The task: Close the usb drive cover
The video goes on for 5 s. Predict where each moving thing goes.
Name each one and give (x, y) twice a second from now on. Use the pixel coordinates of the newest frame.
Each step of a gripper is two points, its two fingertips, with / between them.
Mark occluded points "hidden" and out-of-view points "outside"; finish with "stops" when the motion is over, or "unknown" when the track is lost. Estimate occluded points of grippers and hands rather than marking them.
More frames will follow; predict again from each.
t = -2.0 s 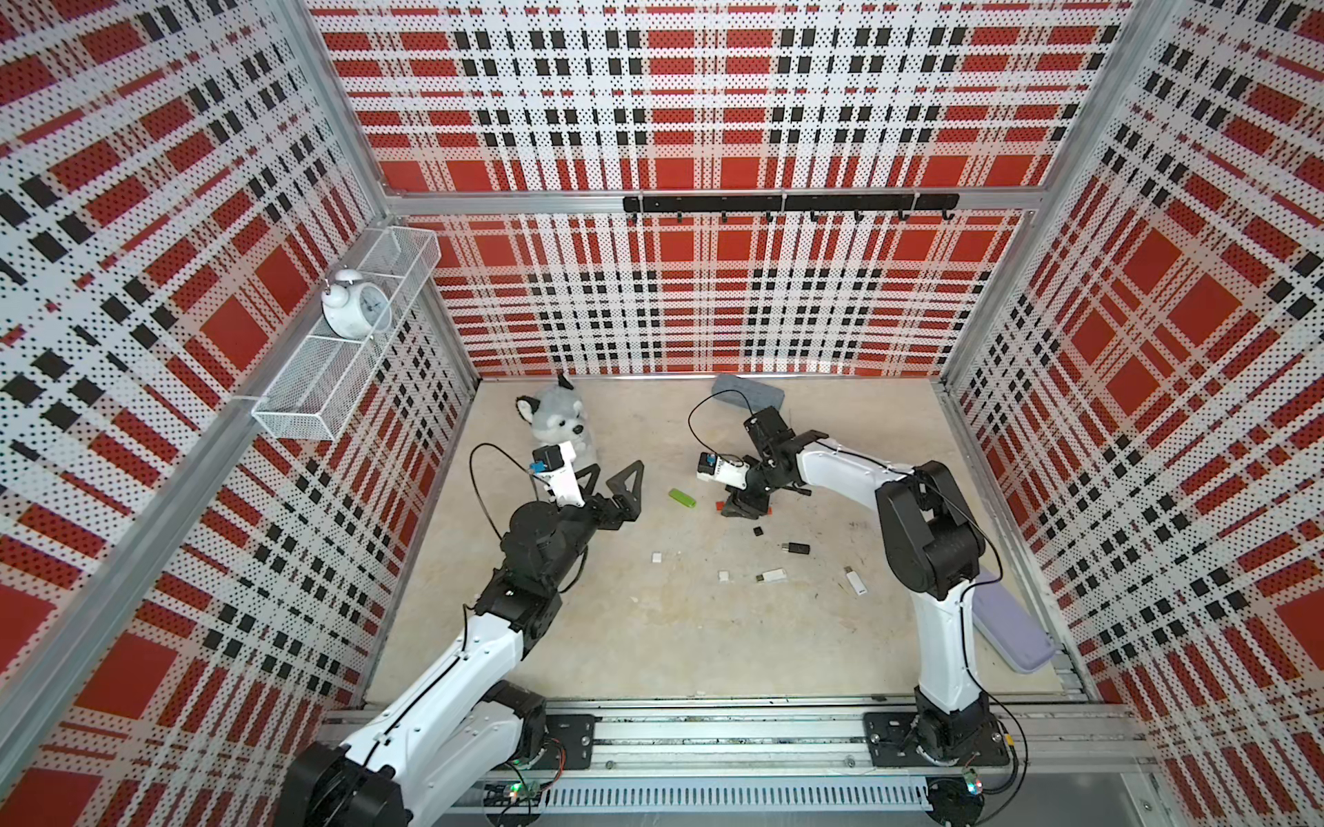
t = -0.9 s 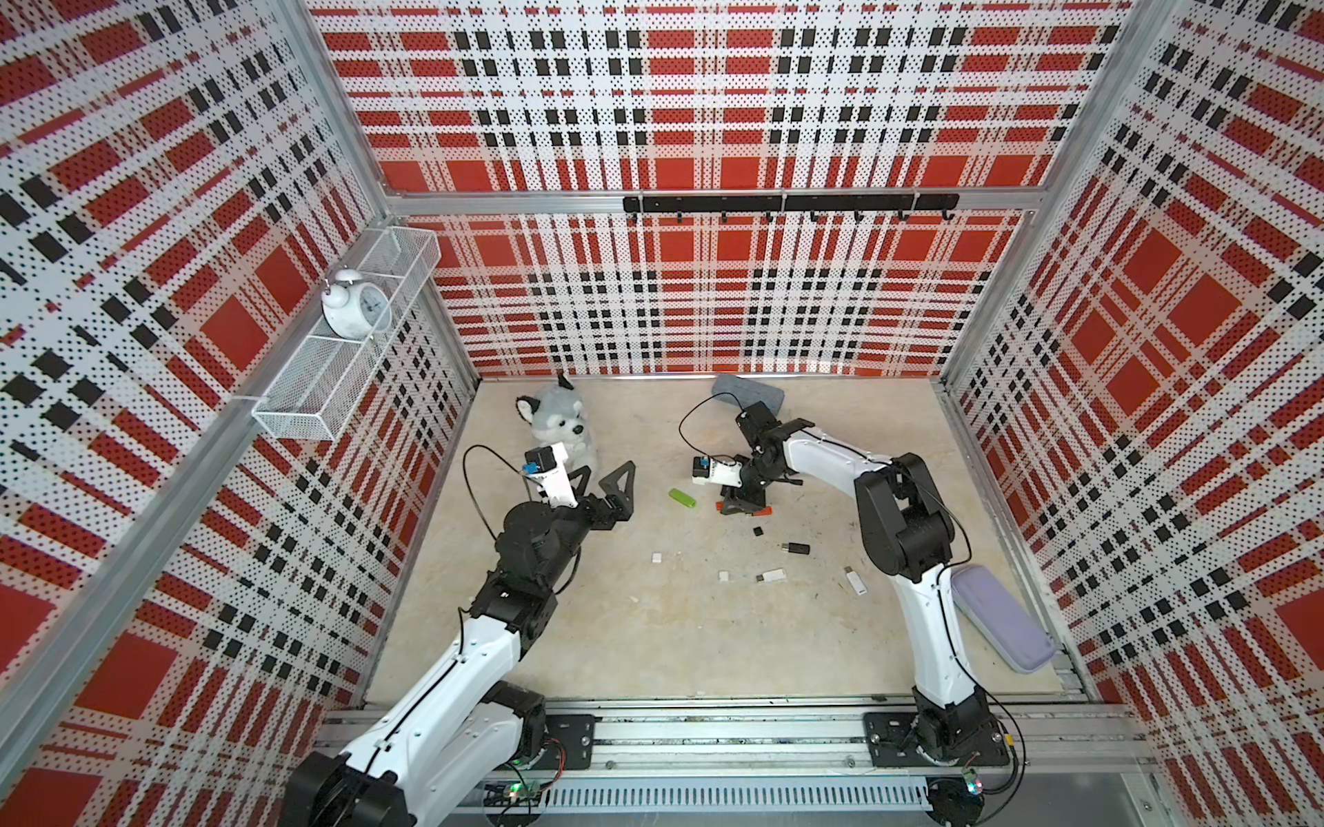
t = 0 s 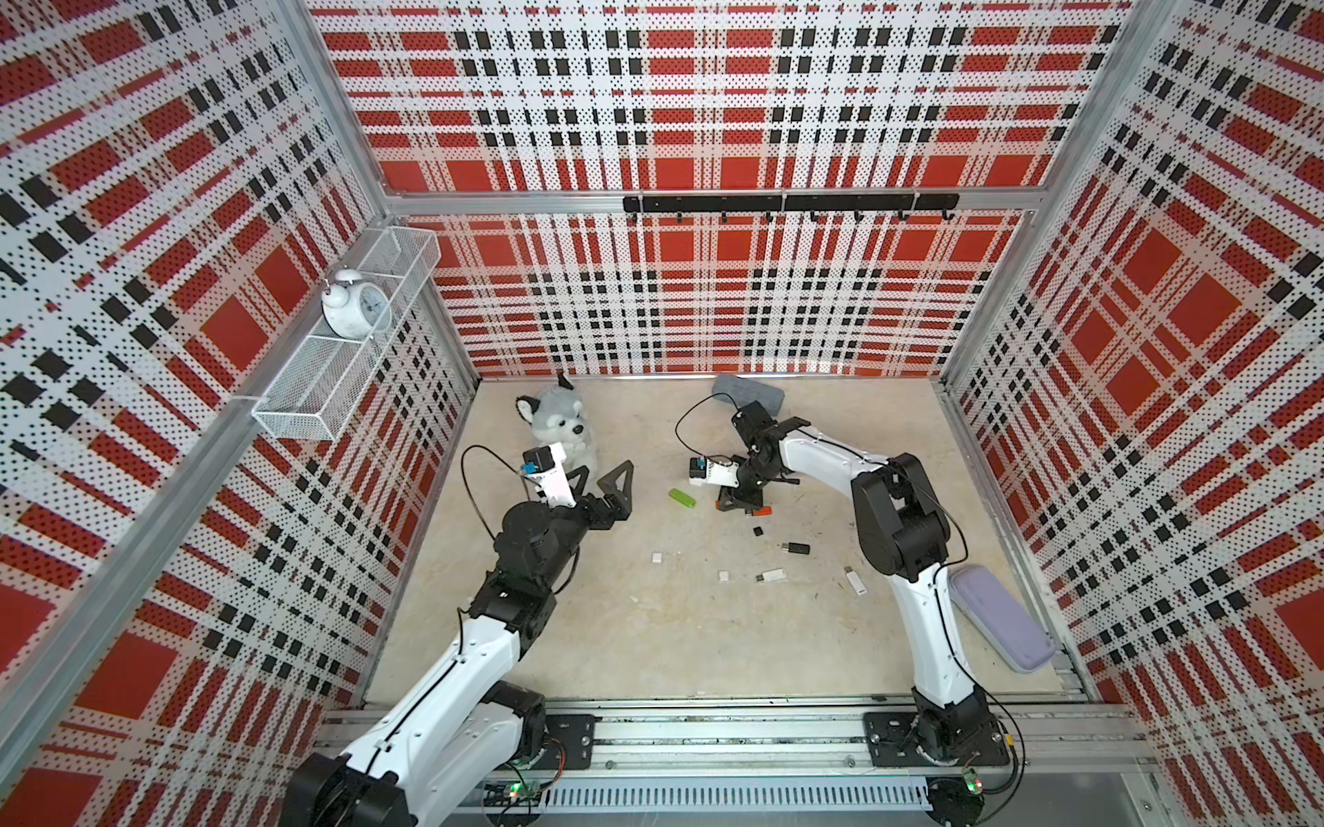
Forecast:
red USB cap: (722, 507) (722, 500) (721, 496) (718, 491) (718, 490) (718, 490) (719, 489) (708, 480) (680, 465) (666, 463) (668, 463)
robot's left gripper: (586, 468)/(629, 464) (593, 471)/(635, 468) (659, 485)/(686, 484) (705, 488)/(719, 486) (714, 485)/(722, 484) (717, 486)/(722, 485) (719, 485)/(721, 485) (709, 477)/(712, 476) (670, 463)/(673, 463) stops
robot's right gripper: (722, 509)/(722, 500) (725, 502)/(726, 493) (729, 493)/(730, 483) (722, 489)/(724, 478) (721, 489)/(723, 478) (720, 490)/(722, 479) (721, 490)/(723, 479) (741, 490)/(746, 468) (761, 503)/(765, 487) (759, 518)/(763, 502) (761, 520)/(763, 508)

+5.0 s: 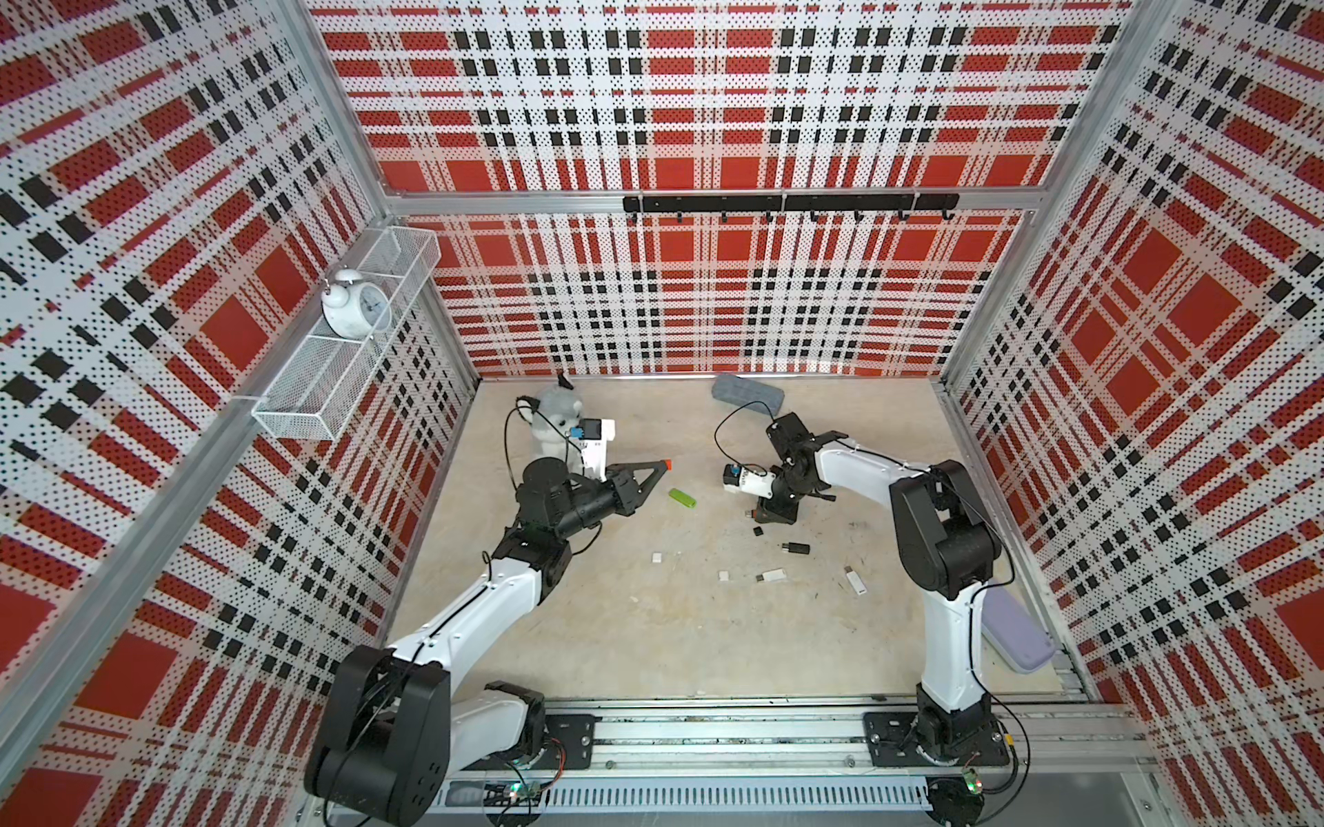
red USB cap: (668, 463) (668, 465) (693, 469) (722, 471) stops
red USB drive: (759, 511) (759, 511) (763, 482) hidden hidden hidden hidden hidden hidden hidden hidden
robot's left gripper: (661, 466)/(664, 466) (661, 466)/(664, 466) (688, 472)/(691, 472) (717, 471)/(719, 472) stops
robot's right gripper: (761, 520)/(763, 508) (762, 518)/(763, 511) (766, 486)/(769, 478) (751, 493)/(754, 482) (750, 488)/(753, 478) (746, 488)/(748, 478) stops

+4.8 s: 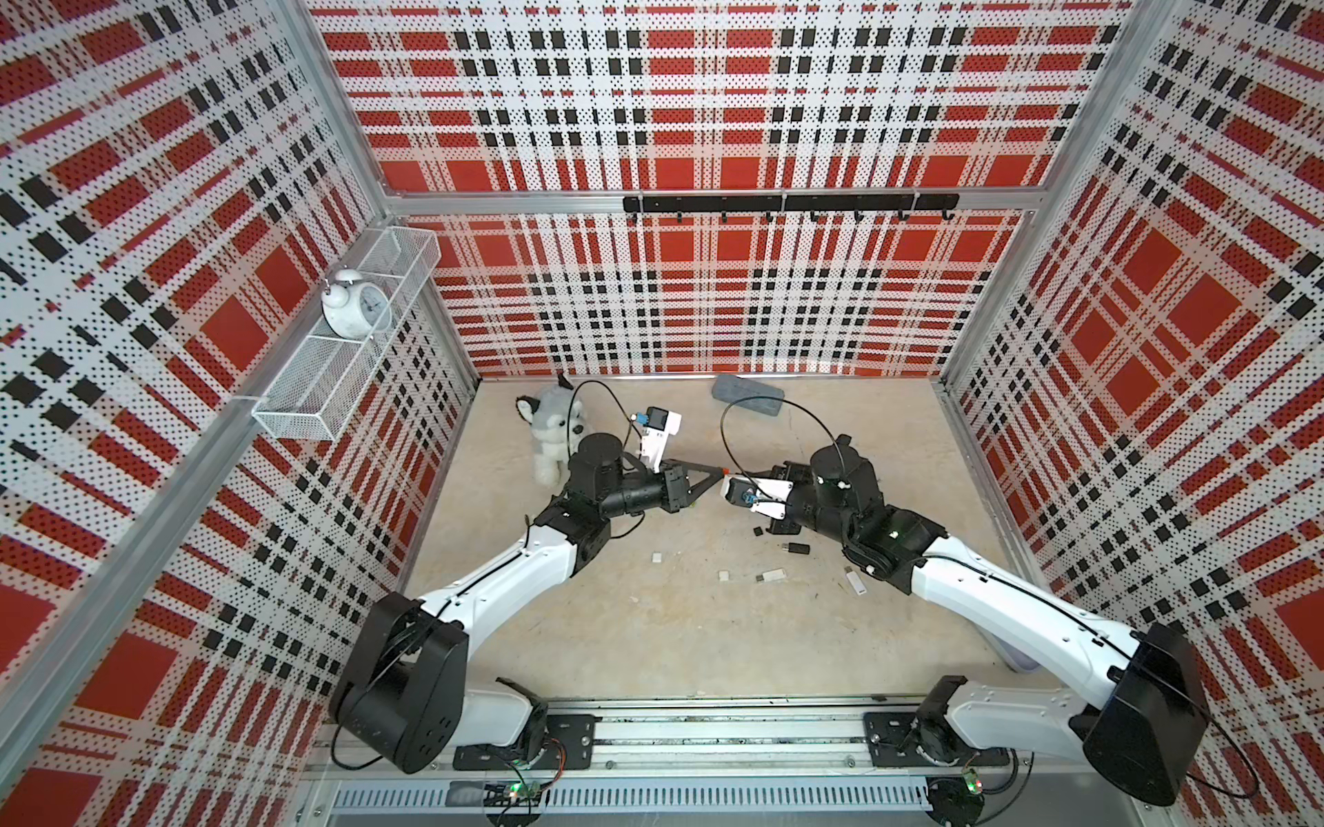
red USB cap: (726, 473) (726, 472) (726, 471) (726, 469) (723, 475) (717, 490) (710, 506) (708, 515) (708, 515) (708, 514) hidden
robot's left gripper: (720, 474)/(723, 475) (721, 471)/(723, 471) (721, 470)/(723, 471) (721, 467)/(724, 468) (724, 474)/(726, 474) (727, 479)/(730, 479) (706, 513)/(709, 512) stops
robot's right gripper: (741, 484)/(744, 475) (742, 481)/(745, 472) (741, 481)/(744, 471) (741, 477)/(745, 467) (743, 487)/(746, 478) (733, 484)/(737, 474) (742, 518)/(746, 508) (727, 538)/(731, 529) (723, 532)/(726, 522) stops

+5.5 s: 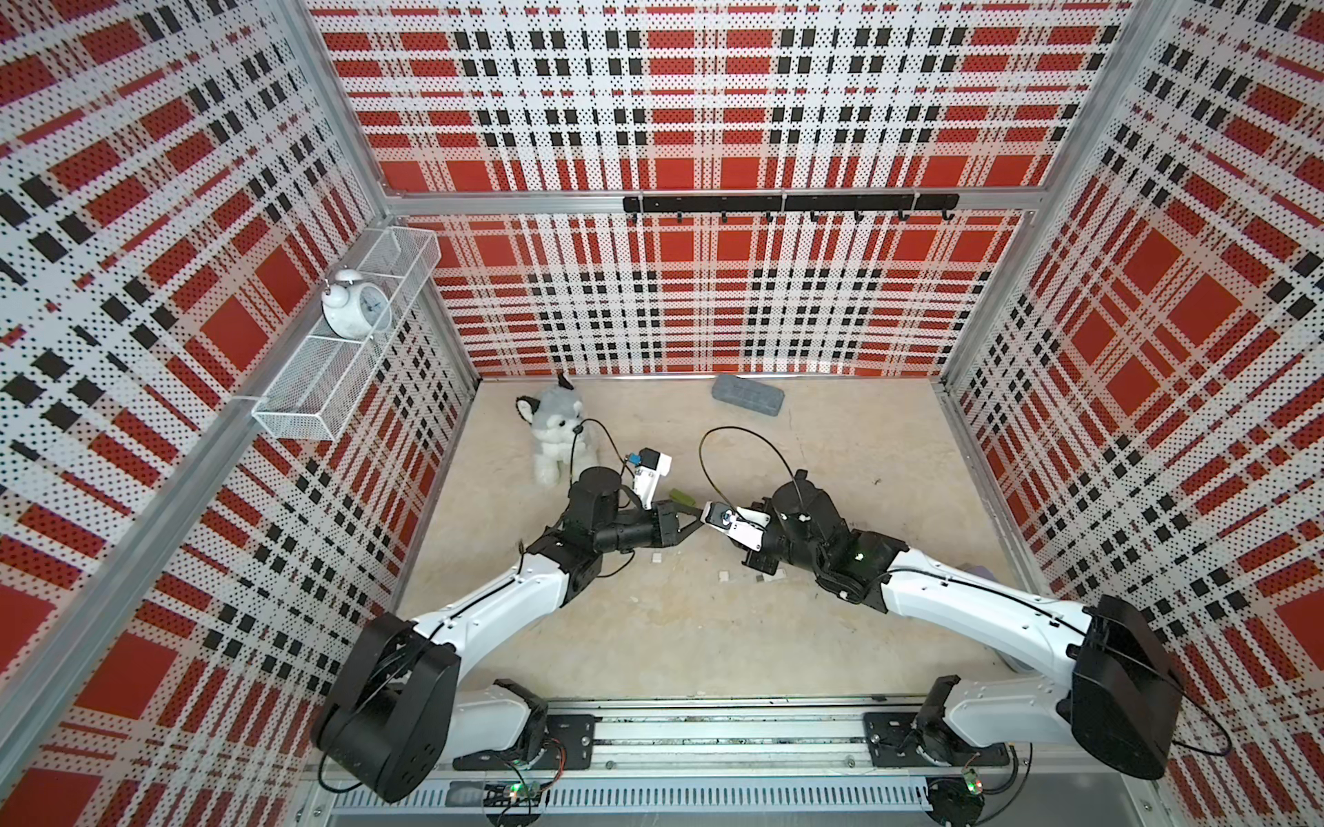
robot's left gripper: (706, 518)/(709, 517) (707, 516)/(710, 516) (708, 517)/(710, 517) (708, 511)/(710, 511) (708, 507)/(710, 507) (709, 506)/(712, 506) (691, 492)/(704, 492) (623, 475)/(649, 473) (588, 470)/(626, 465) stops
robot's right gripper: (722, 529)/(725, 519) (721, 526)/(724, 516) (720, 526)/(722, 516) (719, 520)/(721, 510) (717, 514)/(720, 505) (718, 514)/(721, 504) (719, 510)/(722, 501) (723, 513)/(726, 506) (717, 509)/(721, 503) (722, 510)/(732, 497) (760, 519)/(766, 501)

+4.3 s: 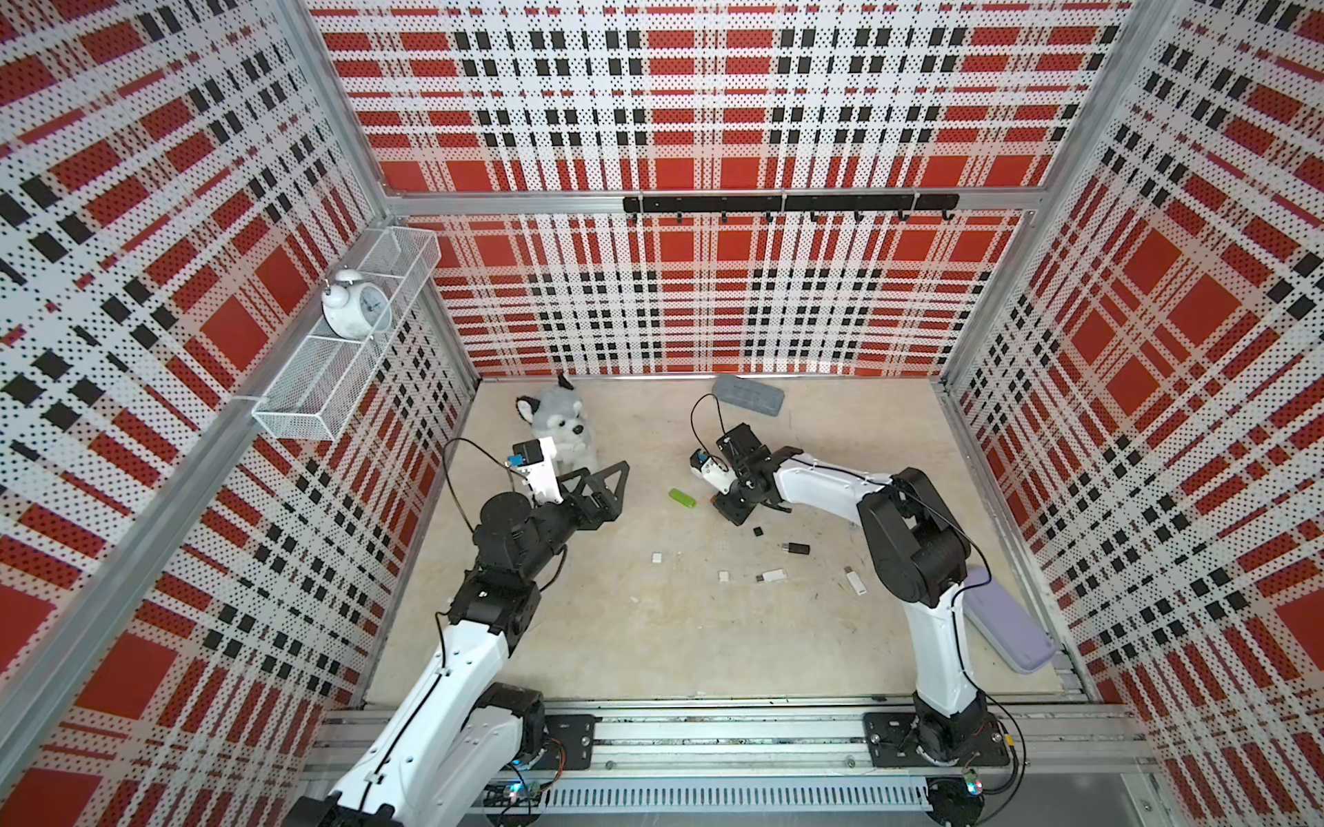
robot's left gripper: (587, 470)/(625, 465) (589, 474)/(627, 469) (594, 478)/(631, 474) (597, 481)/(633, 477) (598, 482)/(634, 478) (599, 482)/(635, 477) (601, 483)/(636, 478) (602, 484)/(637, 479) (604, 485)/(638, 481) (605, 486)/(639, 482) (622, 491)/(649, 487)
robot's right gripper: (722, 509)/(728, 501) (743, 523)/(753, 505) (765, 533)/(767, 516) (765, 539)/(766, 524) (762, 538)/(763, 524) stops

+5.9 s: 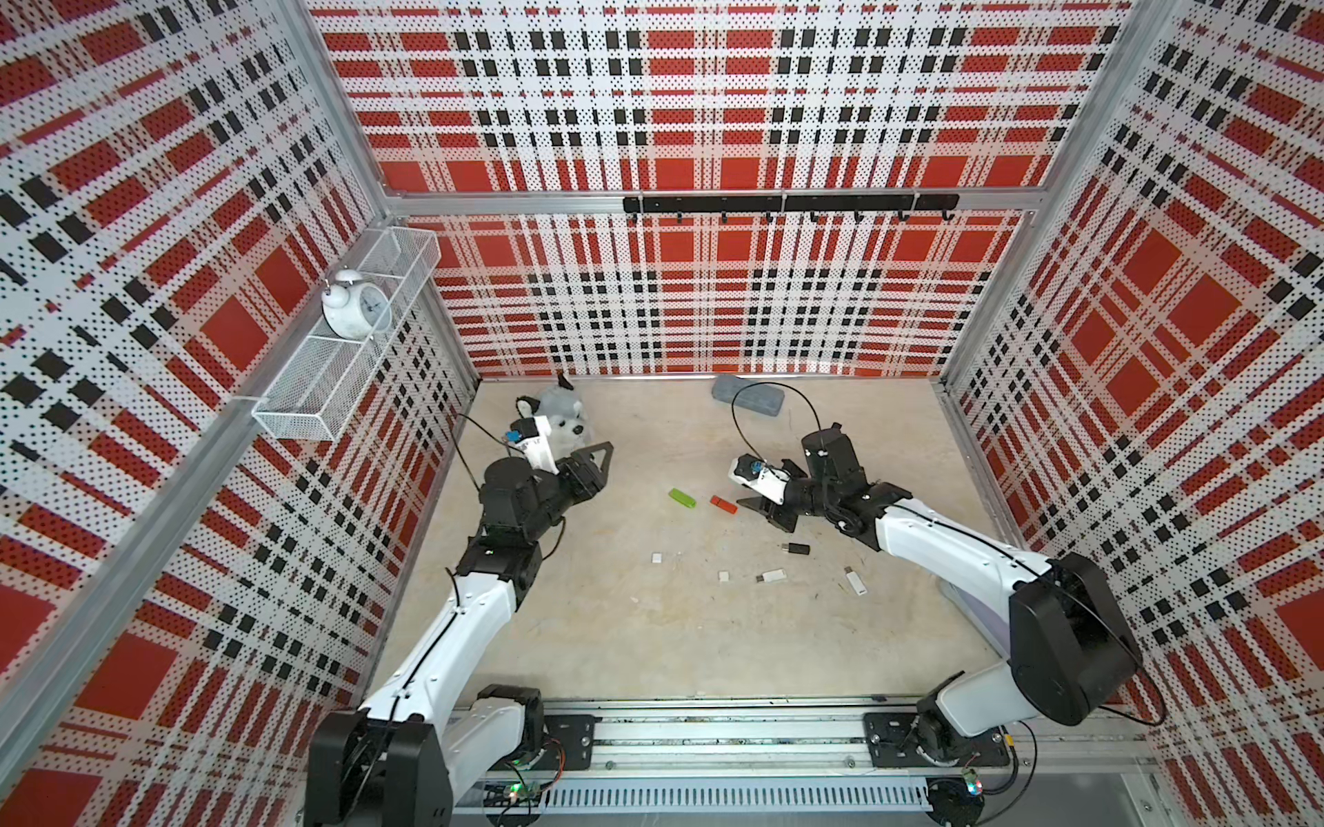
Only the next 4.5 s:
black USB cap: (739, 502) (751, 549) (759, 577) stops
husky plush toy: (556, 430) (556, 430) (556, 429) (543, 426) (516, 422) (505, 420) stops
robot's left gripper: (592, 455)/(611, 446) (586, 432)/(609, 425) (637, 422)/(662, 416) (559, 412)/(584, 401) (553, 386)/(575, 375) (566, 399)/(582, 390) (571, 400)/(583, 392) (577, 402)/(588, 396) stops
robot's right gripper: (740, 501)/(745, 484) (734, 478)/(751, 458) (717, 468)/(753, 445) stops

